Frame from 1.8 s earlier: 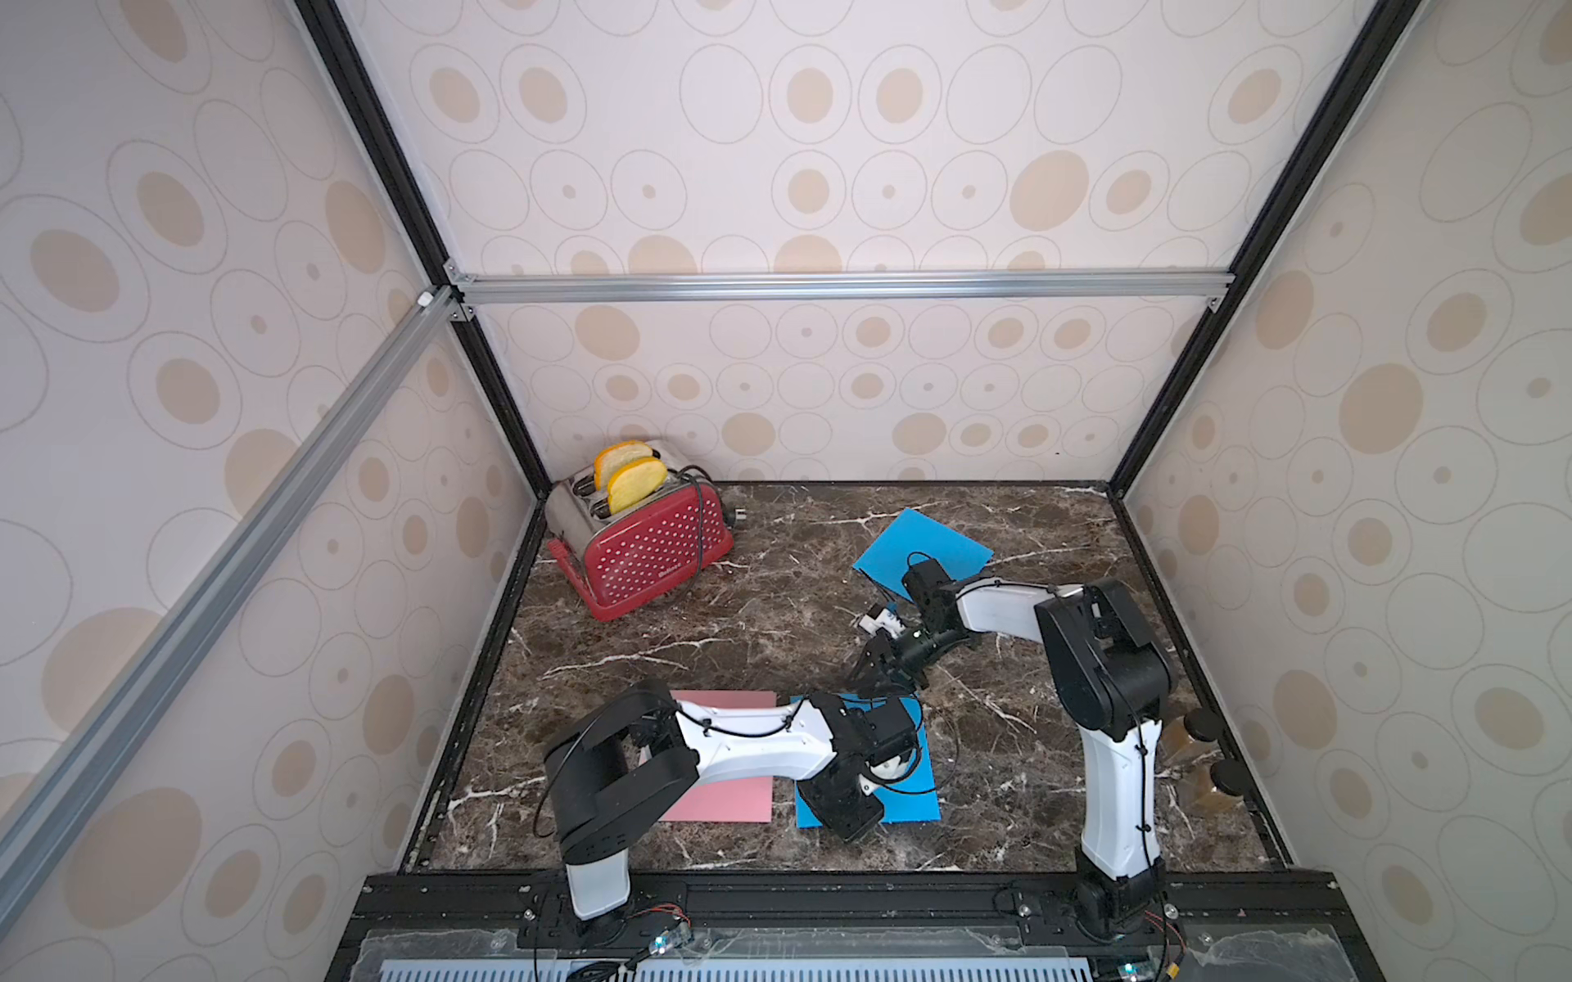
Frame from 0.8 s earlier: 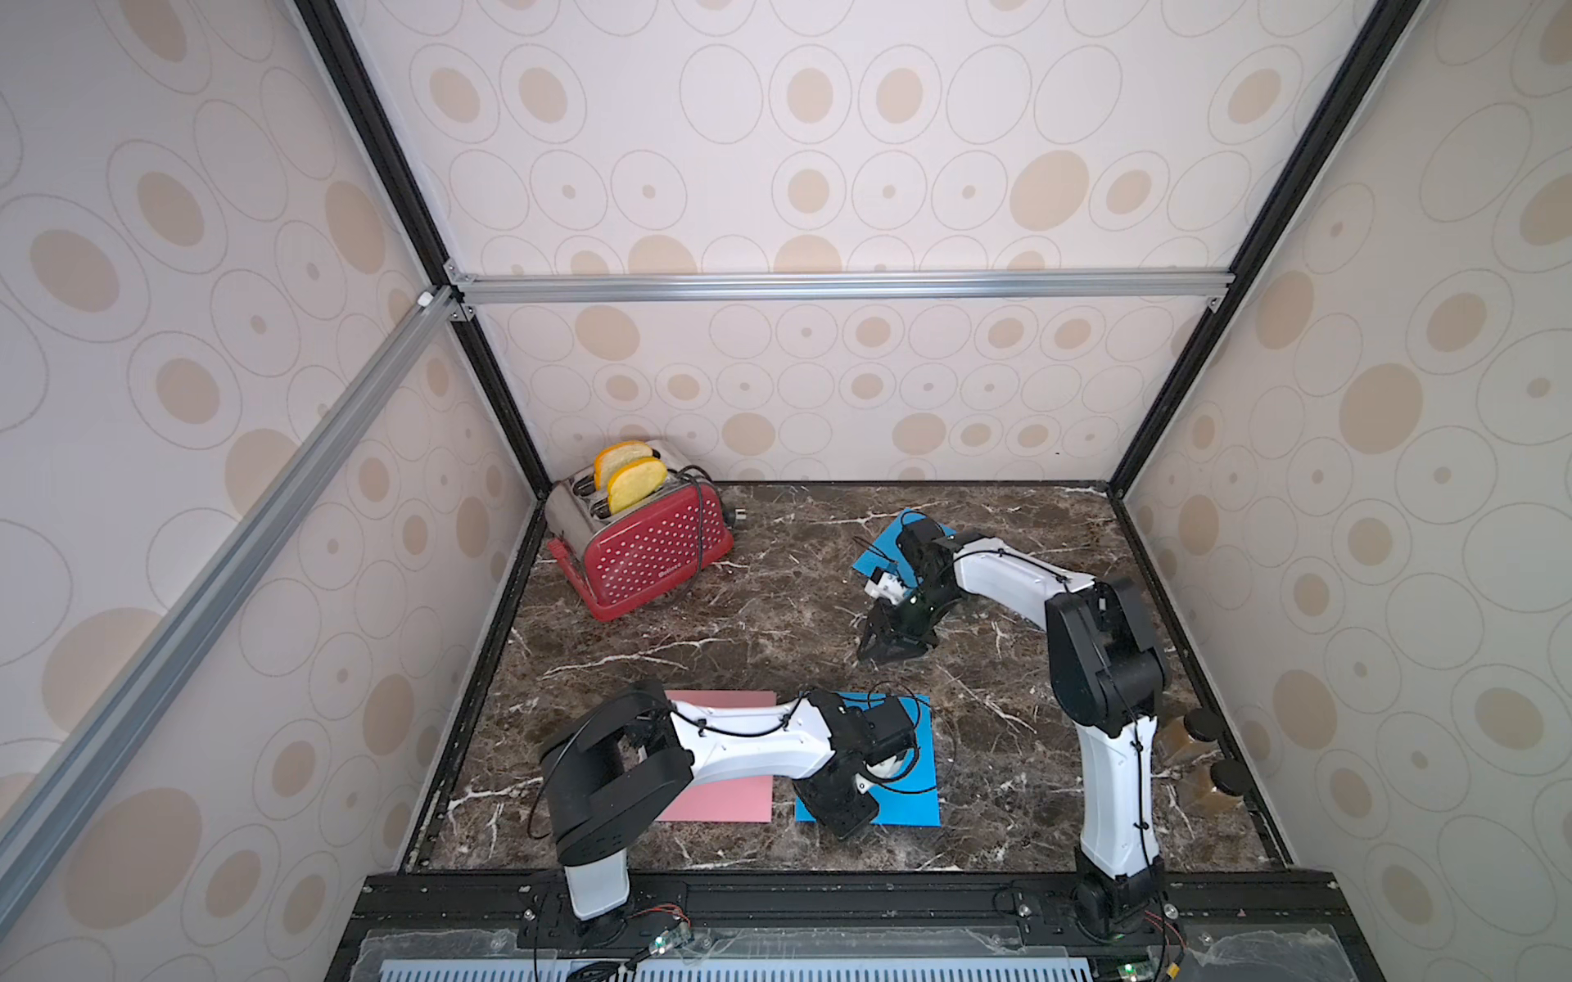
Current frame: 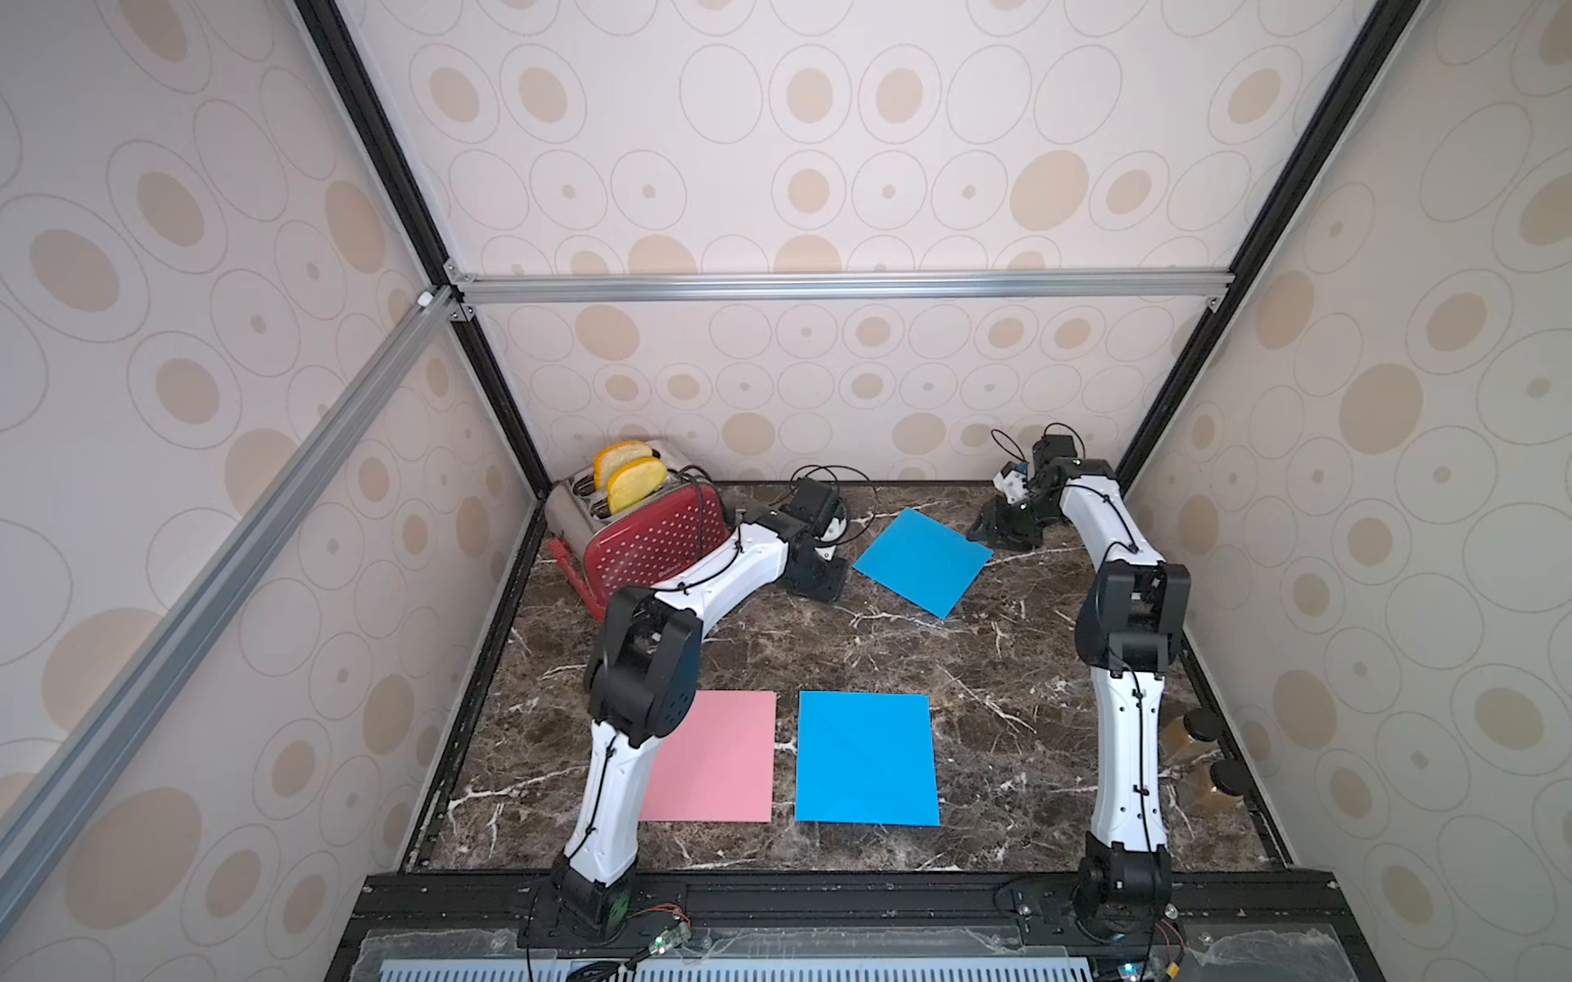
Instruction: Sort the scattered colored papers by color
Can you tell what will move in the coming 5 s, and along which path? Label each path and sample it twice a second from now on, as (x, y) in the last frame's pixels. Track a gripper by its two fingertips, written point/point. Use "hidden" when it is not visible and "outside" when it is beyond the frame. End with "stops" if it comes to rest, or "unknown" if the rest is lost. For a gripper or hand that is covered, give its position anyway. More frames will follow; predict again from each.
robot's left gripper: (823, 590)/(841, 595) (826, 580)/(849, 580) (837, 564)/(860, 561) (858, 560)/(879, 552) (885, 549)/(900, 537) (857, 546)/(878, 540) (831, 552)/(854, 548) (834, 556)/(857, 551) (858, 560)/(878, 550) (864, 552)/(873, 533) (872, 552)/(896, 541)

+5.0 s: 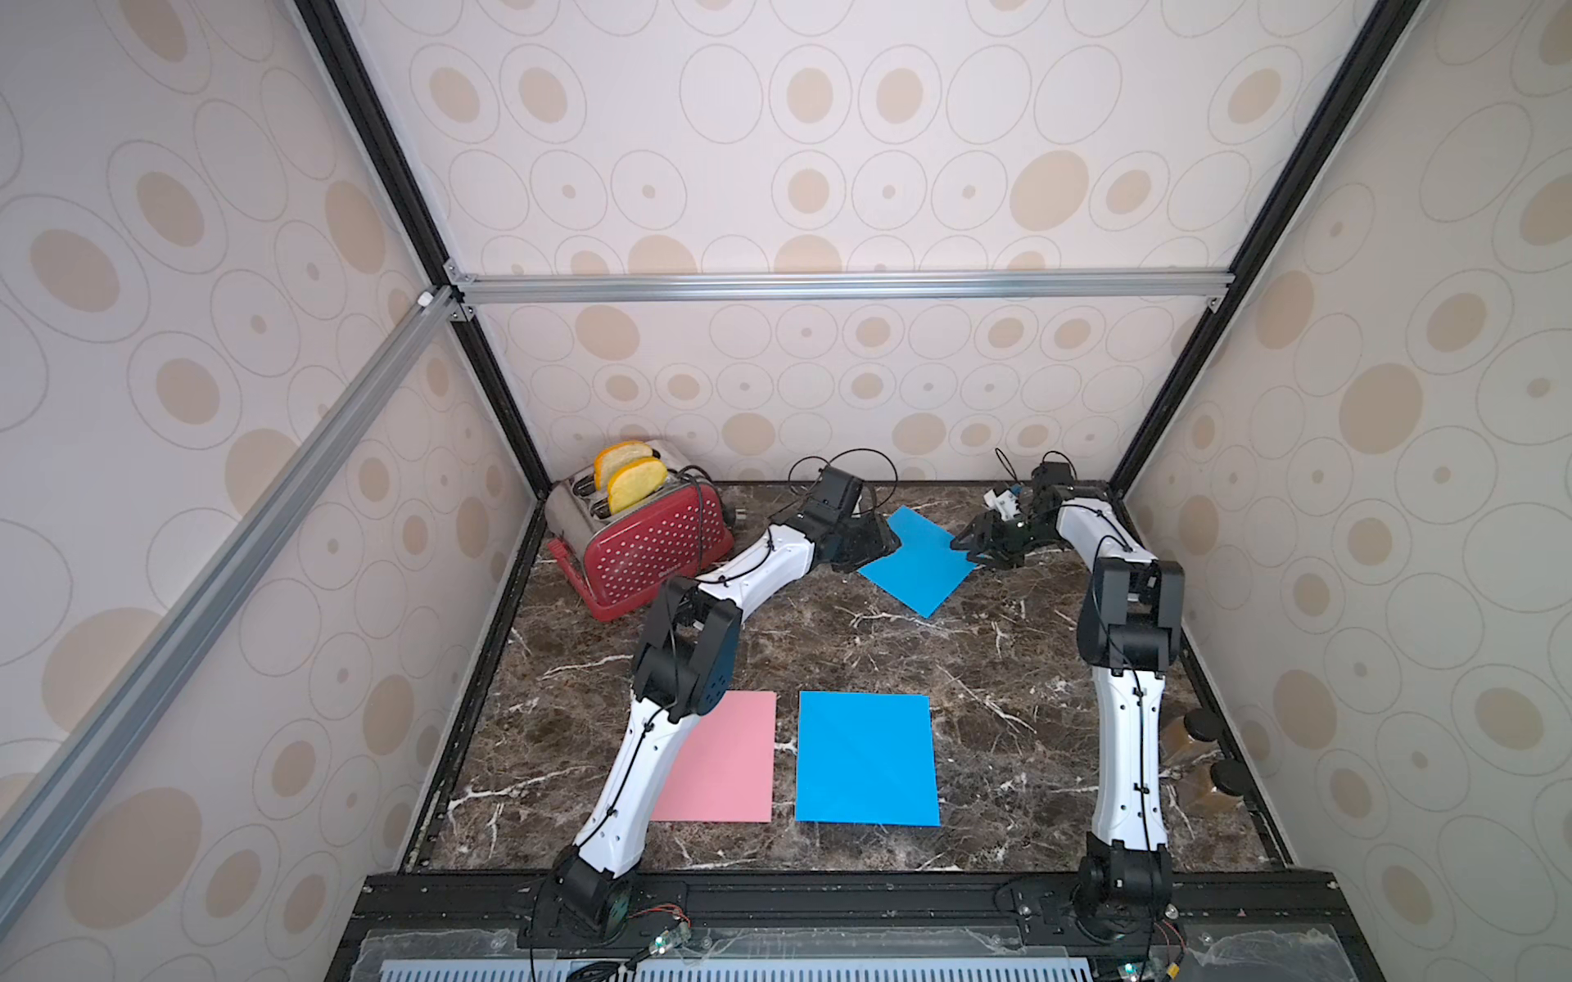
robot's left gripper: (872, 552)/(896, 541) (839, 577)/(866, 575) (844, 567)/(867, 565) (836, 560)/(859, 558) (840, 558)/(864, 555) (850, 558)/(874, 553) (884, 547)/(902, 534) (889, 510)/(897, 492) (880, 550)/(887, 542) (881, 541)/(881, 540) (889, 530)/(889, 530)
robot's right gripper: (950, 546)/(967, 559) (950, 546)/(967, 559) (950, 546)/(966, 559) (950, 546)/(966, 559) (950, 546)/(966, 559) (950, 546)/(966, 559) (950, 546)/(966, 559) (949, 546)/(965, 559) (949, 546)/(964, 559) (949, 546)/(965, 560) (969, 484)/(1006, 504)

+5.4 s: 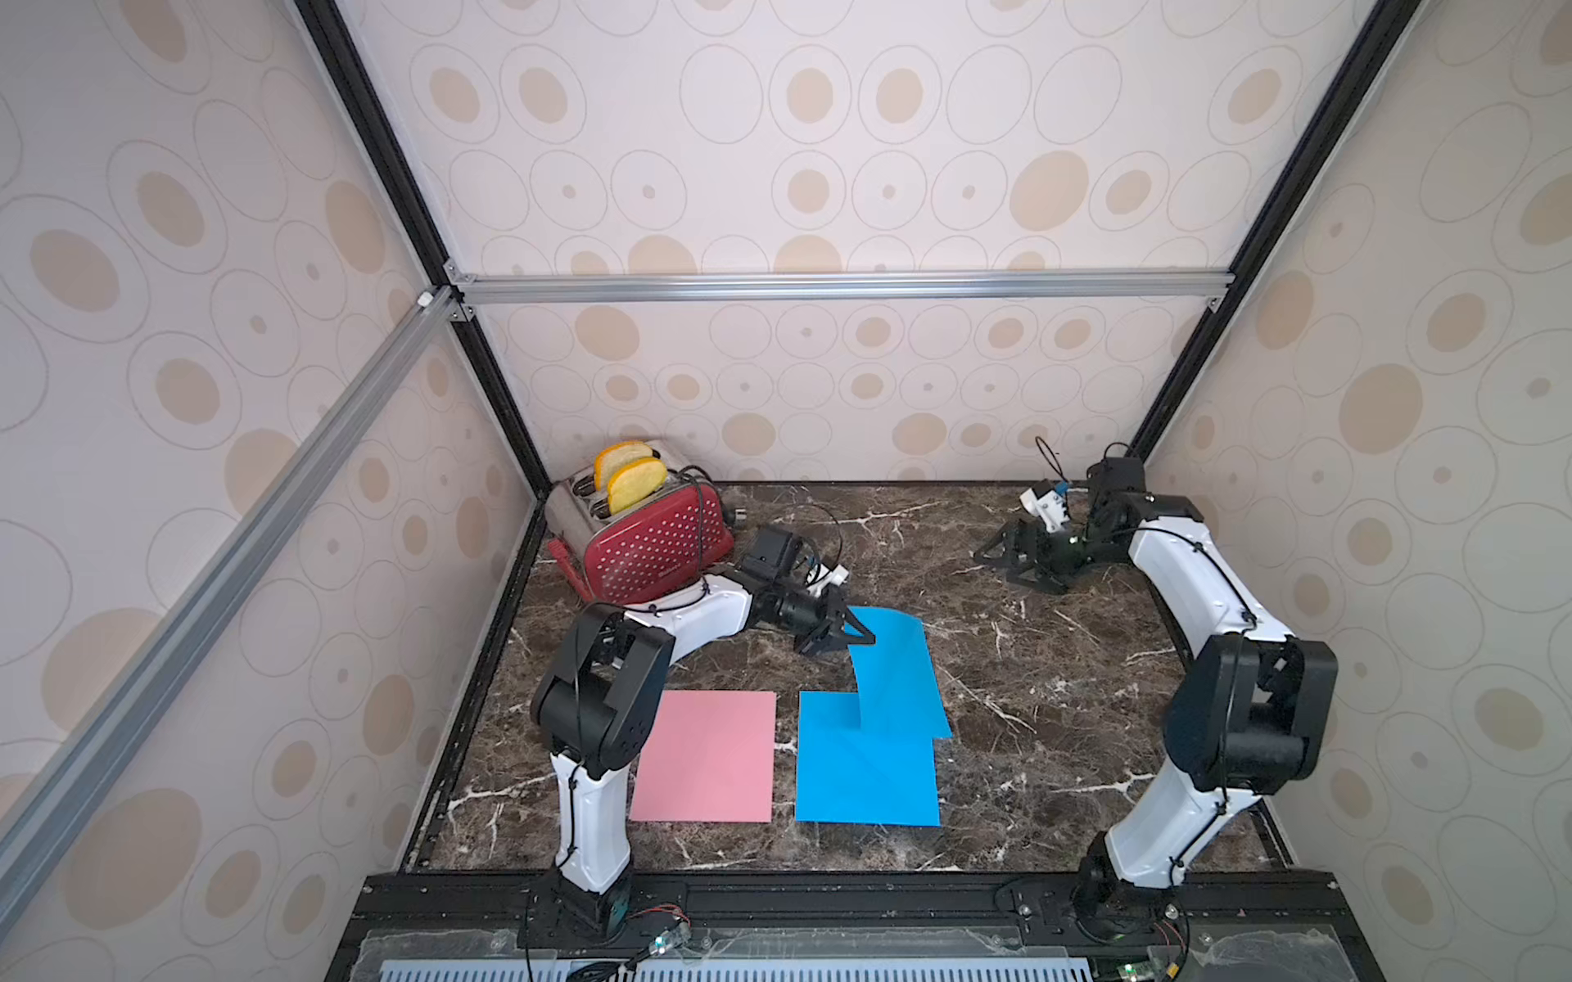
blue paper sheet: (897, 675) (875, 756) stops
robot's left gripper: (873, 641)/(874, 641) (853, 716)/(854, 716) (845, 719)/(846, 719) (844, 714)/(845, 714) (844, 720)/(844, 720) (846, 719)/(846, 719) (843, 717)/(844, 717) (843, 711)/(844, 711) (844, 709)/(844, 709) (822, 721)/(844, 714) (715, 647)/(775, 661)
robot's right gripper: (977, 555)/(1008, 576) (971, 585)/(999, 607) (902, 648)/(928, 663) (902, 673)/(926, 686) (891, 692)/(910, 701) (897, 700)/(909, 706) (898, 706)/(911, 711) (900, 712)/(913, 716) stops

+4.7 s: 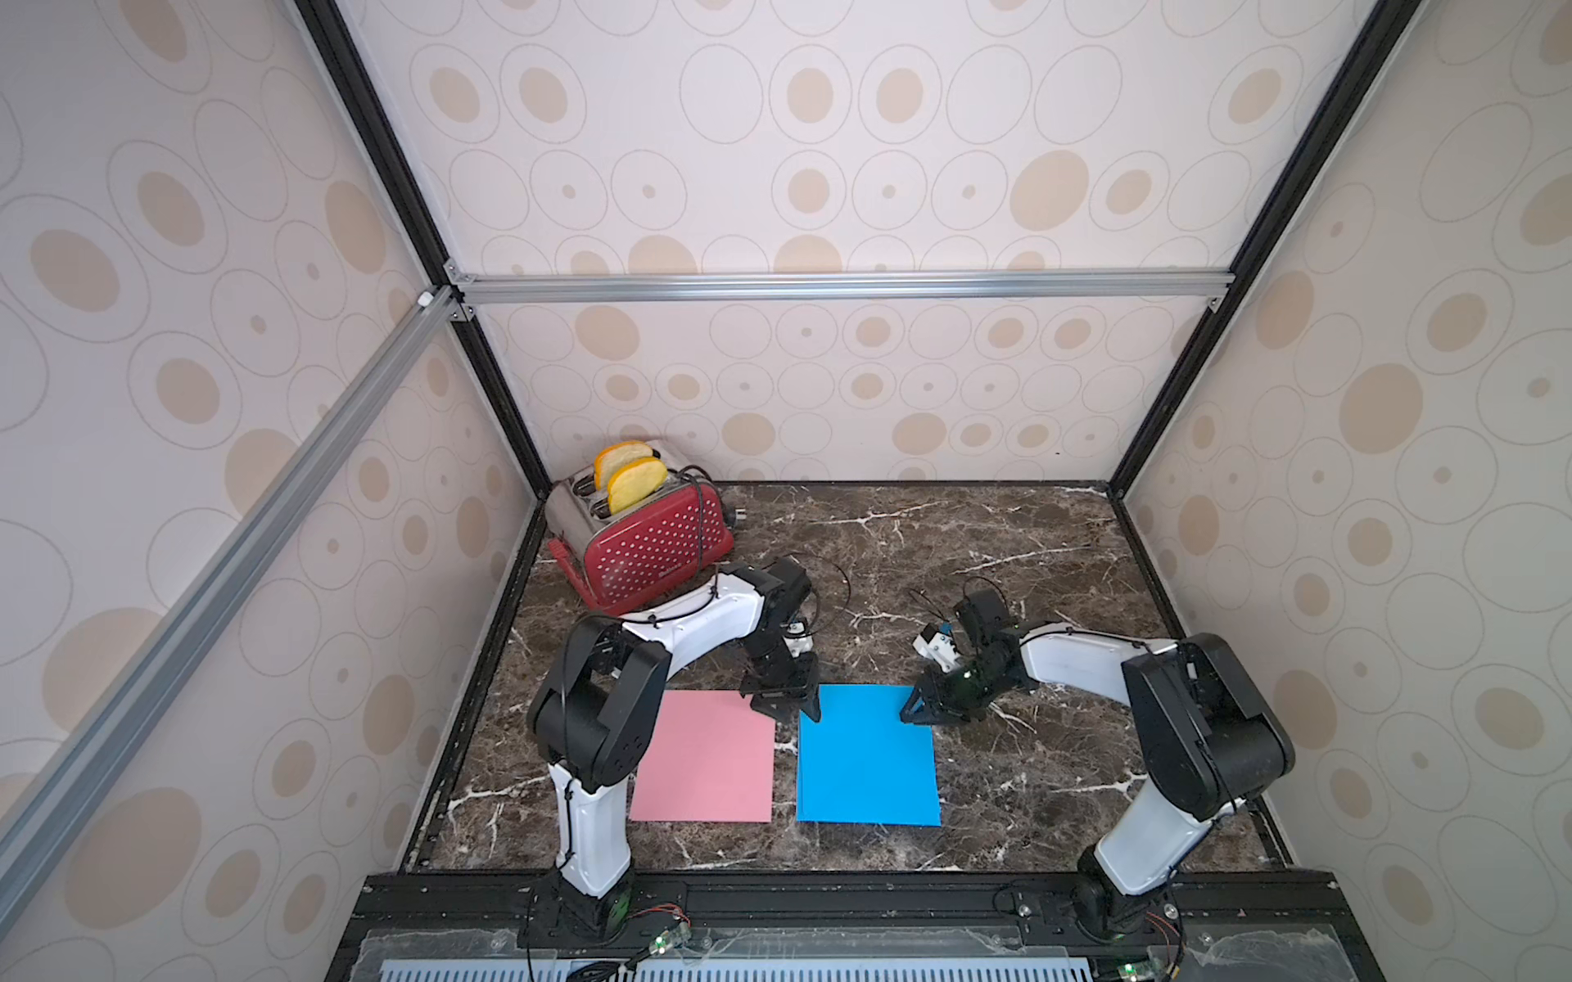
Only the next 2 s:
robot's left gripper: (791, 720)/(818, 718) (656, 602)/(725, 612) (572, 611)/(638, 614) (587, 630)/(648, 627) (597, 615)/(657, 614)
robot's right gripper: (902, 717)/(915, 720) (893, 663)/(939, 672) (1002, 657)/(1064, 642) (1035, 629)/(1099, 626) (1036, 622)/(1100, 620)

